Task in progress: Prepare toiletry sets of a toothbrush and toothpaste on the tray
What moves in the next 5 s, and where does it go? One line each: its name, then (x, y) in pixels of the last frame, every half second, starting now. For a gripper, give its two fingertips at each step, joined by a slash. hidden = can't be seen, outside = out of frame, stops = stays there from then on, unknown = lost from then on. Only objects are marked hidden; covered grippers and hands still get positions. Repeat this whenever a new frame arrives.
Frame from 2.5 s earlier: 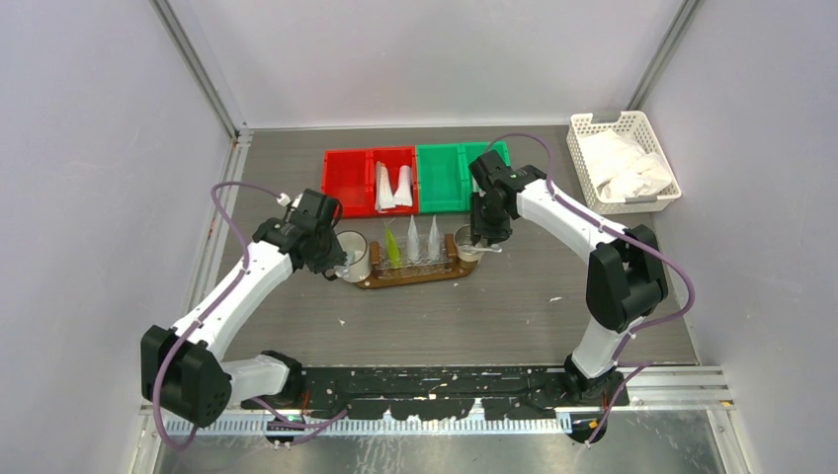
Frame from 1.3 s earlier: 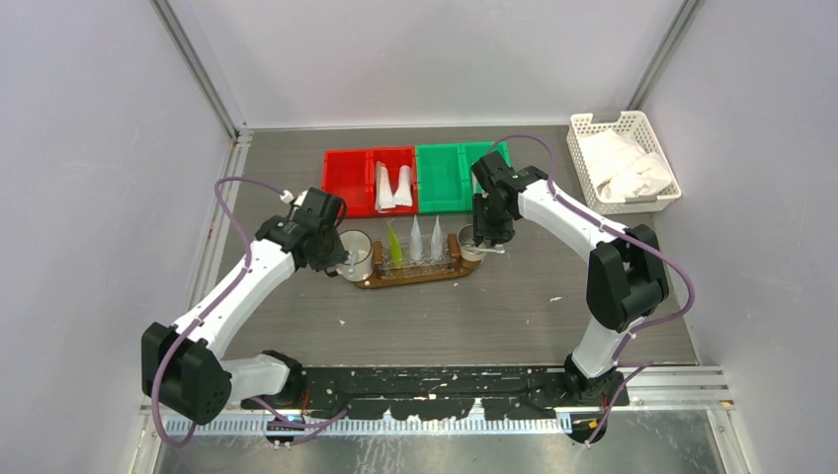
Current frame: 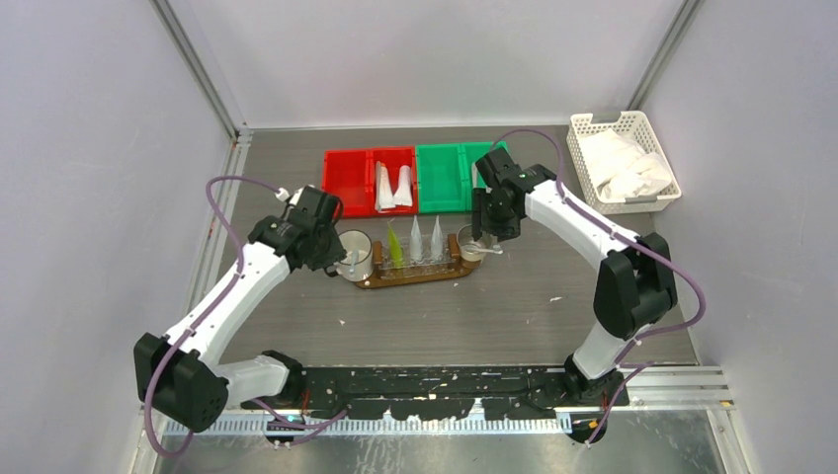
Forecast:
white mug with black handle: (354, 257) (352, 257) (351, 257) (351, 257) (348, 257) (353, 252) (359, 250) (368, 250) stops
light blue toothbrush: (348, 263) (346, 264) (345, 264) (344, 264) (340, 264) (337, 260) (349, 257) (363, 255) stops
cream cup with brown base: (473, 244) (473, 243) (474, 242) (474, 242) (474, 242) (482, 243) (484, 244) (498, 244) (529, 250) (532, 239) (534, 226)
white toothbrush: (483, 249) (483, 249) (483, 249) (483, 249) (483, 249) (491, 250) (494, 250) (513, 252) (576, 263) (587, 261) (587, 261)
green toothpaste tube: (394, 246) (394, 246) (394, 246) (394, 246) (394, 246) (402, 243) (406, 242) (412, 241) stops
white toothpaste tube: (415, 241) (415, 241) (415, 241) (415, 241) (415, 241) (423, 239) (427, 238) (434, 237) stops
white toothpaste tube: (436, 241) (436, 241) (436, 241) (436, 241) (436, 241) (444, 240) (447, 240) (455, 238) stops
robot's left gripper: (331, 261)/(341, 257) (313, 236)/(337, 227) (270, 249)/(313, 235) (274, 253)/(316, 245) (282, 255)/(321, 250) (283, 241)/(321, 236) (293, 233)/(331, 233) (315, 227)/(351, 231) (315, 228)/(351, 233) (297, 217)/(336, 218) (286, 225)/(325, 220)
robot's right gripper: (476, 238)/(498, 239) (497, 211)/(534, 216) (530, 208)/(570, 219) (544, 214)/(582, 228) (551, 227)/(590, 238) (552, 225)/(588, 237) (550, 224)/(586, 236) (550, 222)/(585, 235) (546, 220)/(582, 231) (579, 200)/(609, 222) (578, 213)/(594, 236)

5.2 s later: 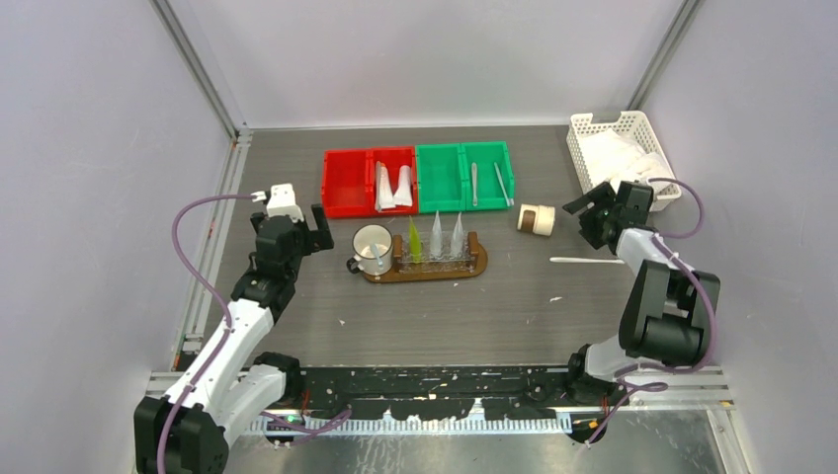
cream cup with brown base: (536, 220) (532, 215) (533, 212) (510, 218) (527, 244) (519, 250) stops
robot's left gripper: (286, 228)/(325, 223) (292, 232)/(330, 227) (295, 233)/(333, 228) (298, 235)/(335, 230) (297, 236)/(334, 230) (296, 236)/(334, 230) (291, 237)/(329, 228) (287, 234)/(325, 223) (299, 237)/(336, 226) (305, 242)/(340, 232) (306, 242)/(341, 231)
robot's right gripper: (566, 208)/(581, 230) (544, 198)/(551, 215) (539, 196)/(540, 198) (501, 198)/(503, 199) (515, 231)/(518, 231) (505, 238)/(508, 238) (494, 237)/(513, 237) (555, 192)/(584, 210) (562, 240)/(583, 268) (570, 250)/(582, 278) (580, 256)/(590, 282)

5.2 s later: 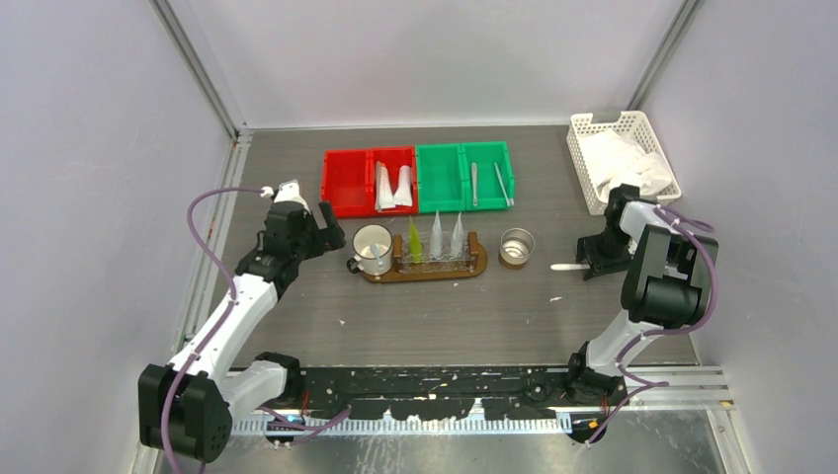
cream cup with brown base: (516, 249) (516, 249) (516, 249) (516, 249) (516, 249) (516, 249) (516, 249) (516, 249) (513, 251) (510, 236) (505, 230)
white toothbrush: (588, 267) (583, 251) (578, 234) (543, 225) (522, 226) (515, 228) (513, 228) (513, 228) (515, 229) (505, 217) (496, 213)
robot's left gripper: (306, 242)/(341, 232) (305, 243)/(341, 232) (302, 247)/(338, 236) (297, 247)/(334, 235) (295, 248)/(332, 236) (294, 248)/(331, 236) (293, 247)/(330, 235) (290, 247)/(327, 234) (289, 247)/(327, 234) (291, 254)/(328, 240) (307, 269)/(342, 255)
robot's right gripper: (580, 262)/(586, 280) (583, 268)/(584, 271) (589, 234)/(592, 237) (546, 212)/(549, 214) (515, 218)/(519, 219) (510, 226)/(530, 230) (522, 224)/(541, 228) (532, 237)/(548, 243) (526, 256)/(533, 258) (528, 248)/(530, 249) (520, 232)/(522, 233)

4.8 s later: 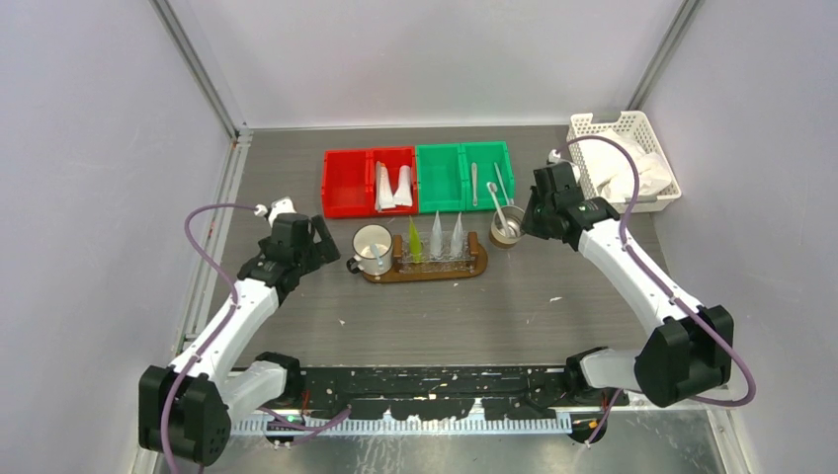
light blue toothbrush: (367, 255) (367, 255) (368, 255) (379, 255) (384, 252) stops
cream cup with brown base: (508, 227) (502, 232) (497, 232) (496, 233) (495, 236) (495, 237) (495, 240) (497, 246) (494, 251) stops
white toothbrush: (499, 210) (492, 214) (488, 213) (487, 213) (488, 214) (488, 215) (488, 218) (489, 224) (486, 229) (483, 225) (479, 225)
robot's left gripper: (298, 263)/(333, 248) (310, 272)/(344, 257) (311, 272)/(346, 257) (318, 274)/(353, 261) (322, 278)/(358, 265) (327, 281)/(363, 268) (331, 282)/(367, 271) (311, 268)/(349, 256) (296, 269)/(332, 254) (304, 269)/(339, 255) (303, 266)/(338, 251)
robot's right gripper: (524, 228)/(526, 228) (517, 233)/(519, 233) (512, 233)/(514, 234) (510, 234)/(512, 235) (510, 235)/(512, 236) (510, 236)/(512, 237) (510, 238)/(512, 239) (512, 245)/(514, 246) (508, 248)/(510, 249) stops

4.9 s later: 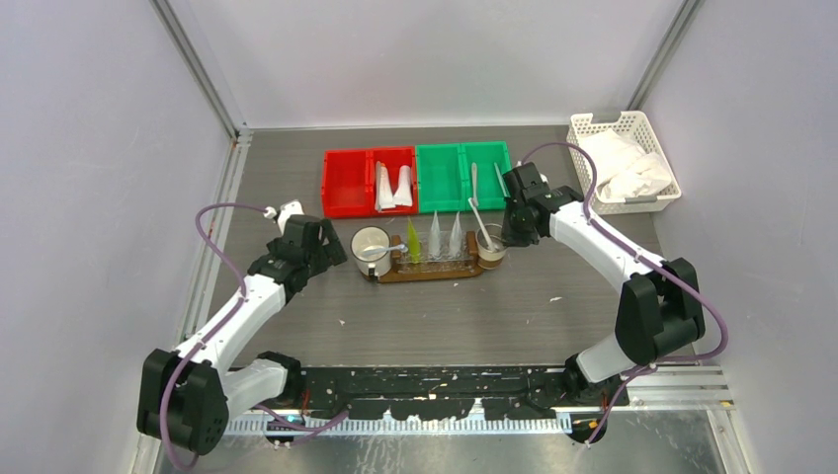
robot's left gripper: (303, 266)/(338, 251) (306, 269)/(340, 254) (305, 267)/(340, 253) (305, 267)/(340, 252) (302, 266)/(338, 252) (296, 263)/(332, 249) (279, 243)/(319, 232) (266, 249)/(304, 237) (281, 244)/(316, 237) (284, 235)/(318, 230) (286, 232)/(320, 229)
robot's right gripper: (505, 244)/(507, 244) (500, 243)/(502, 243) (496, 243)/(498, 243) (492, 245)/(502, 246) (493, 244)/(509, 247) (501, 230)/(538, 239) (550, 215)/(590, 226) (559, 220)/(597, 232) (561, 219)/(596, 232) (564, 221)/(598, 236) (558, 225)/(593, 238)

